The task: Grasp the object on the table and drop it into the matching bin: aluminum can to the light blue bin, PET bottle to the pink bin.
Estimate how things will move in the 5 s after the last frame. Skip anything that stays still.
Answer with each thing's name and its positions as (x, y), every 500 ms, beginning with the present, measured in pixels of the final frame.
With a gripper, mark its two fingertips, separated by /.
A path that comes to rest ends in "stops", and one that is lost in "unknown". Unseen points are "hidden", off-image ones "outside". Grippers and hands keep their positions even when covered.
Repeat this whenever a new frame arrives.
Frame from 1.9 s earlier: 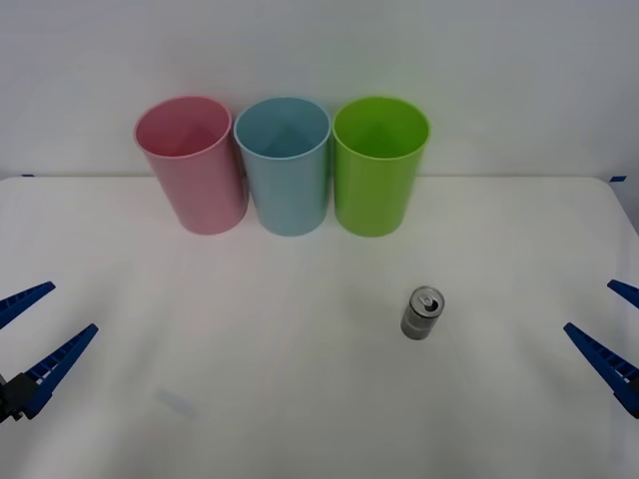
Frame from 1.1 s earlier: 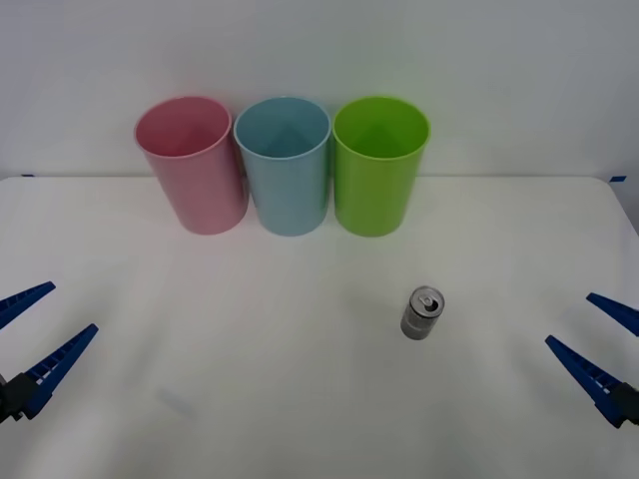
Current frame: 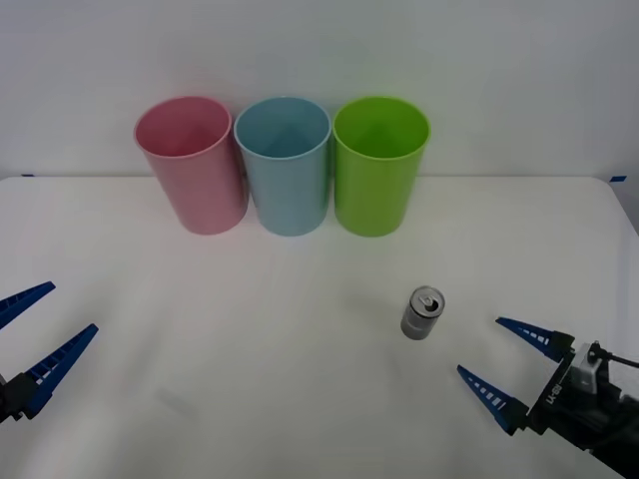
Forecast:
aluminum can: (422, 312) (422, 312) (422, 312) (422, 312) (422, 312) (417, 314) (412, 315) (419, 308) (432, 292) (439, 252) (432, 200)
robot's right gripper: (462, 365)/(497, 322) (429, 358)/(466, 316) (403, 345)/(443, 308) (384, 331)/(426, 296) (377, 324)/(420, 290) (389, 313)/(407, 298) (397, 305)/(400, 303) (403, 298)/(406, 296) (416, 281)/(419, 279) (420, 236)/(423, 233) (412, 183)/(414, 181)

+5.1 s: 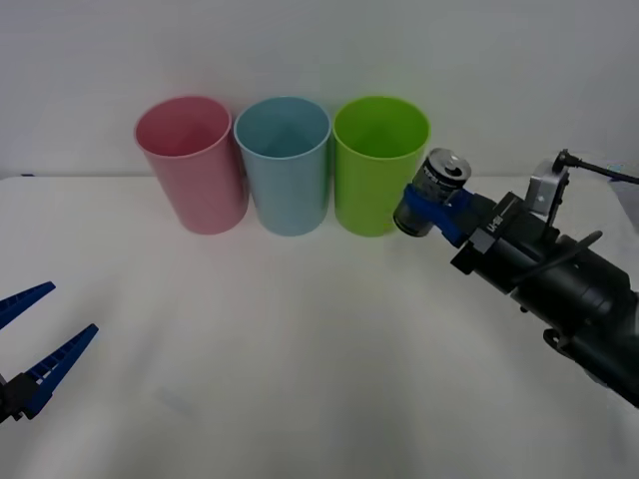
aluminum can: (431, 193) (381, 136) (333, 90) (298, 74) (278, 75) (279, 109) hidden hidden hidden hidden hidden
robot's right gripper: (409, 175)/(412, 173) (369, 117)/(372, 115) (317, 79)/(321, 78) (284, 62)/(288, 61) (263, 64)/(267, 64) (249, 69)/(282, 61) (247, 79)/(302, 63) (281, 113)/(334, 88) (341, 180)/(392, 147) (409, 243)/(456, 202) (478, 299)/(527, 258)

